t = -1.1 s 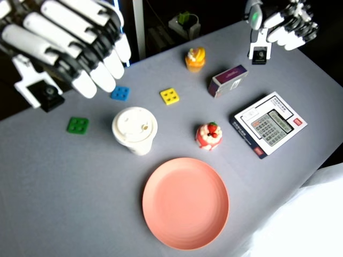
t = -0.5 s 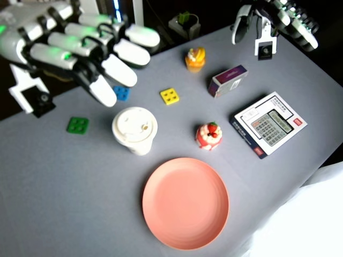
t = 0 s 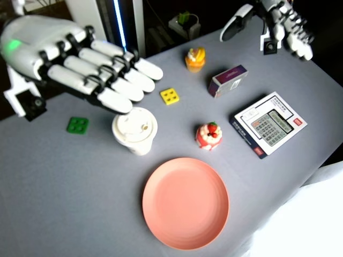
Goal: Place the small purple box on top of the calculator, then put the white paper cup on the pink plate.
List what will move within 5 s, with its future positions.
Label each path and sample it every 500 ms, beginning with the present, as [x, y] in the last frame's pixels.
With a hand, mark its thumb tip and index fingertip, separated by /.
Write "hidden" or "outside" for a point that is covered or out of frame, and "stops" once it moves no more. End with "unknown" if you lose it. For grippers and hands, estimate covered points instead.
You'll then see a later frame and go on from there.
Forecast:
small purple box: [228, 81] [228, 81] [228, 81] [233, 77] [253, 87] [271, 108] [274, 113] stops
white paper cup: [135, 131] [135, 131] [135, 131] [135, 131] [135, 131] [135, 131] [135, 131] [135, 131] [135, 131] [137, 133] [152, 148]
left robot hand: [110, 75]/[161, 76] [110, 82]/[160, 86] [111, 84]/[162, 87] [111, 85]/[160, 89] [111, 88]/[160, 93] [112, 91]/[159, 96] [114, 95]/[161, 100] [122, 105]/[170, 113] [130, 116]/[178, 126] [128, 121]/[167, 135] [140, 137]/[179, 158]
right robot hand: [222, 40]/[279, 42] [210, 51]/[243, 78] [218, 69]/[234, 93] [227, 69]/[233, 86] [245, 81]/[257, 95] [257, 103]/[282, 118] [254, 99]/[300, 120] [254, 72]/[307, 82] [255, 45]/[314, 44] [253, 46]/[316, 42] [253, 49]/[315, 45]

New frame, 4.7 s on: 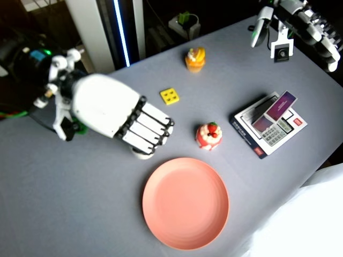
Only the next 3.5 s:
white paper cup: [138, 133] [162, 157] [185, 181] [187, 180] stops
left robot hand: [126, 123]/[163, 138] [149, 146]/[189, 171] [171, 168]/[215, 203] [181, 159]/[224, 199] [190, 149]/[233, 195] [184, 133]/[232, 175] [162, 78]/[214, 103] [145, 16]/[193, 21]
right robot hand: [253, 46]/[317, 41] [253, 51]/[314, 48] [252, 55]/[310, 55] [252, 56]/[309, 56] [252, 57]/[308, 58] [252, 56]/[308, 56] [254, 48]/[311, 45] [259, 38]/[317, 32]

